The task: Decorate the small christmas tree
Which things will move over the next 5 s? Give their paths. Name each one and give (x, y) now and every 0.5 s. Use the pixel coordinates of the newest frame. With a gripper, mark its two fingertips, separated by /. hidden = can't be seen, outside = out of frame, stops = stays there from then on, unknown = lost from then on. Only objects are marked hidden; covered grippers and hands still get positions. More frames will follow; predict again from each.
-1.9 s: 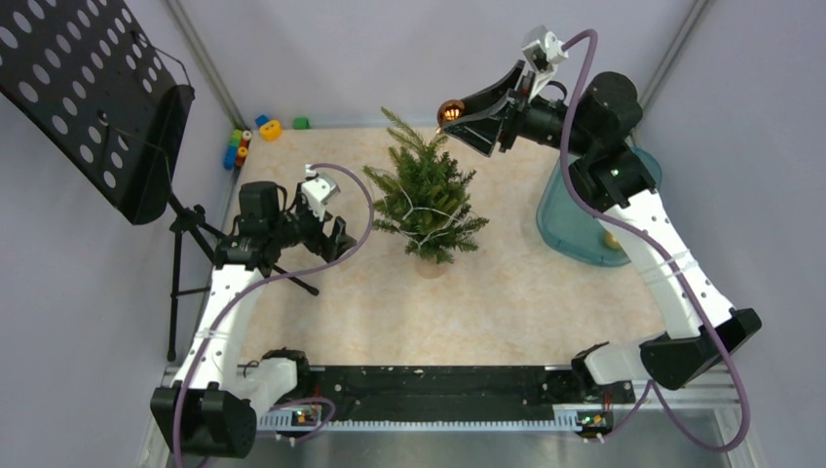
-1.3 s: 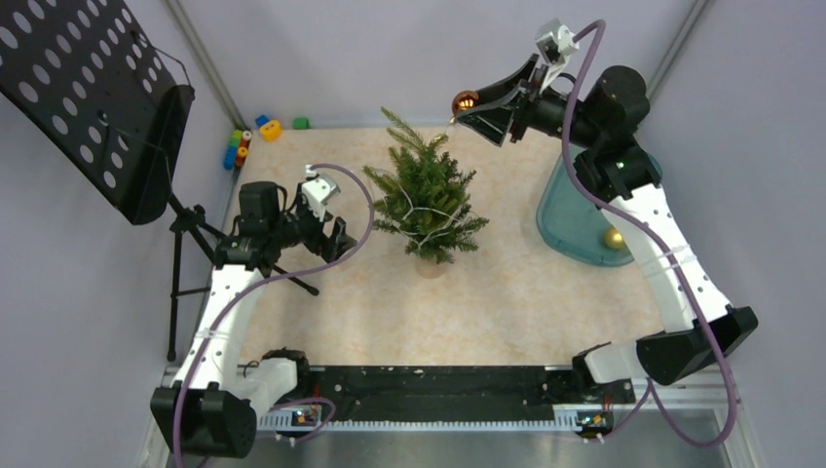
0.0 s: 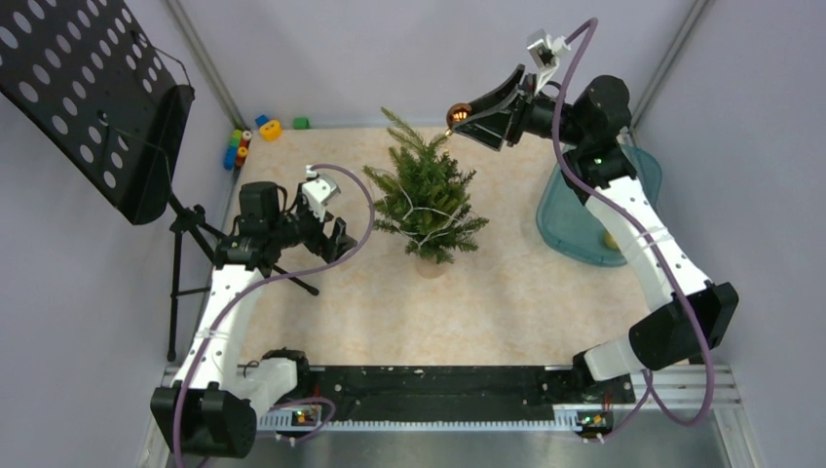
shiny copper bauble: (460, 116) (460, 129) (461, 140) (460, 169) stops
matte gold bauble: (616, 238) (616, 238) (616, 238) (616, 238) (616, 238) (616, 238) (616, 238) (616, 238) (614, 236) (594, 215) (561, 176)
robot's left gripper: (333, 217)/(356, 241) (333, 217)/(356, 241) (333, 217)/(356, 241) (333, 217)/(356, 241) (333, 217)/(356, 241) (324, 219)/(349, 240) (311, 216)/(339, 235) (331, 219)/(356, 244) stops
robot's right gripper: (454, 125)/(457, 113) (453, 137)/(457, 127) (455, 144)/(460, 134) (463, 145)/(476, 126) (558, 113)/(593, 115) (598, 184)/(624, 190) (607, 201)/(633, 206) (603, 224)/(631, 231) (603, 233)/(626, 237) (601, 232)/(622, 235) (568, 159)/(589, 161)

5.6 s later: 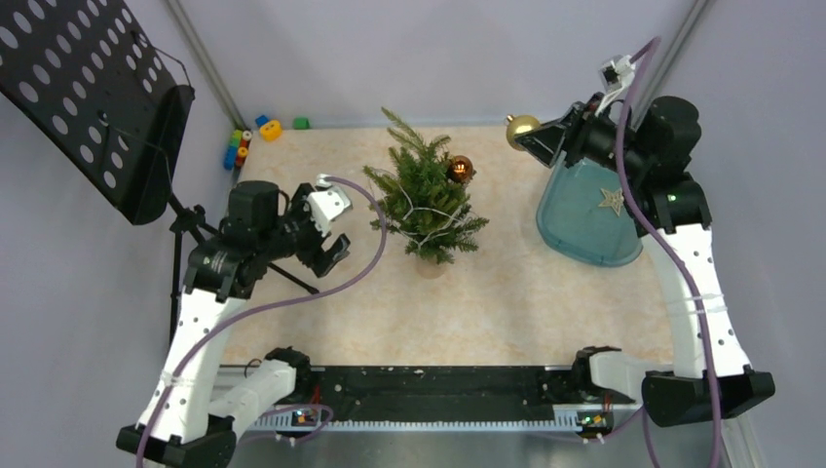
matte gold bauble: (523, 132) (494, 128) (466, 123) (458, 127) (465, 135) (471, 143) (470, 142) (468, 139) (464, 132) (469, 139) (457, 141)
robot's left gripper: (325, 219)/(348, 251) (325, 197)/(348, 232) (325, 181)/(355, 210) (331, 183)/(360, 212) stops
robot's right gripper: (516, 137)/(529, 131) (507, 164)/(505, 147) (458, 103)/(459, 87) (454, 135)/(456, 121) (461, 147)/(464, 131) (468, 155)/(472, 138) (470, 155)/(474, 138) (466, 150)/(468, 133) (461, 135)/(465, 119) (466, 152)/(470, 136) (463, 144)/(468, 126)

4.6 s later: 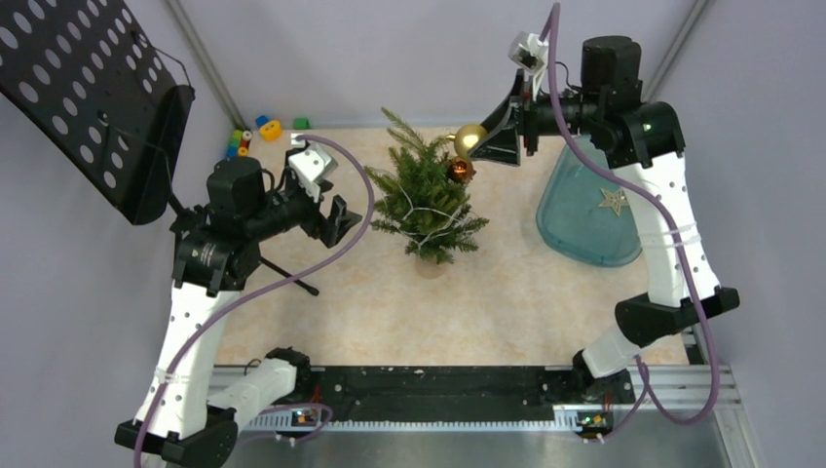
matte gold bauble: (471, 142) (453, 141) (449, 156) (445, 171) (445, 171) (451, 181) (458, 191) stops
robot's right gripper: (468, 152)/(473, 136) (453, 150)/(457, 131) (457, 193)/(464, 173) (439, 190)/(447, 172) (440, 175)/(449, 156) (448, 192)/(457, 174) (455, 203)/(464, 186) stops

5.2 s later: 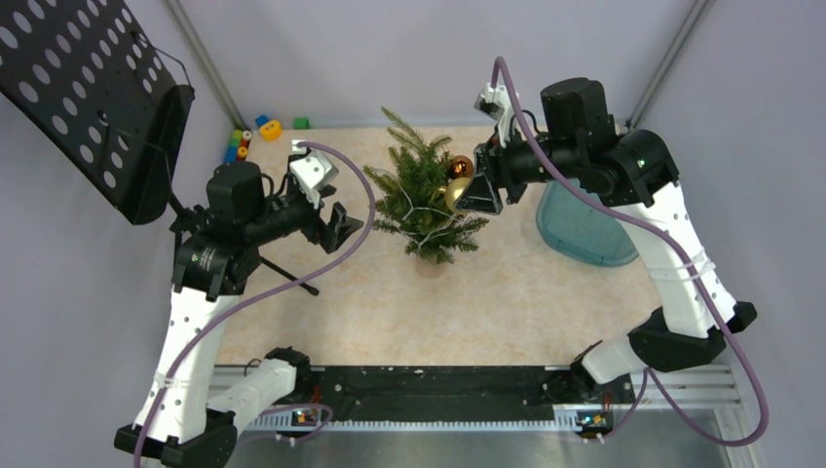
matte gold bauble: (461, 194) (465, 192) (465, 194) (466, 196) (467, 203) (468, 211) (467, 216) stops
robot's right gripper: (457, 204)/(468, 190) (461, 201)/(473, 186) (461, 204)/(473, 189) (462, 207)/(474, 192) (463, 215)/(475, 200) (466, 222)/(477, 206) (463, 226)/(475, 209) (459, 232)/(474, 209) (463, 217)/(488, 187) (547, 124)/(592, 119) (601, 184)/(629, 197)

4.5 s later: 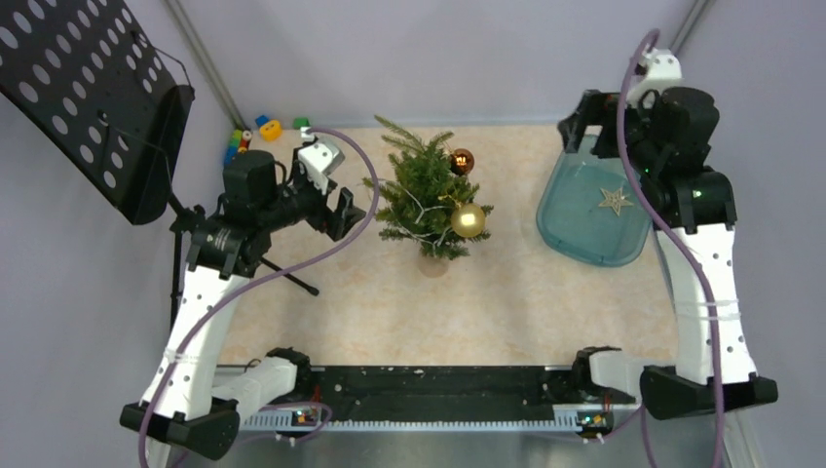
robot's left gripper: (337, 184)/(365, 211) (330, 196)/(359, 217) (325, 214)/(353, 231) stops
robot's right gripper: (560, 123)/(605, 122) (601, 187)/(628, 199) (600, 201)/(627, 214) (601, 197)/(626, 210) (605, 200)/(618, 206) (599, 202)/(608, 207) (598, 182)/(619, 189) (598, 188)/(616, 197) (614, 187)/(620, 192) stops

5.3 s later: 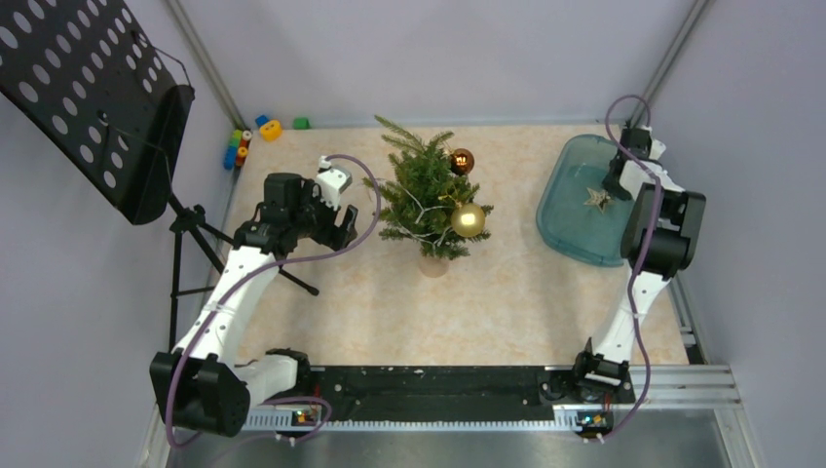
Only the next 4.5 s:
gold star ornament: (599, 198) (589, 196) (583, 194) (583, 194) (579, 186) (578, 188) (569, 204) (568, 208) (568, 211) (573, 214)
robot's right gripper: (611, 192)/(616, 195) (583, 184)/(591, 187) (594, 179)/(600, 183) (592, 184)/(599, 188) (594, 184)/(595, 184) (594, 184)/(594, 184) (580, 198)/(584, 199) (582, 190)/(595, 193) (567, 197)/(587, 198) (584, 209)/(595, 210)

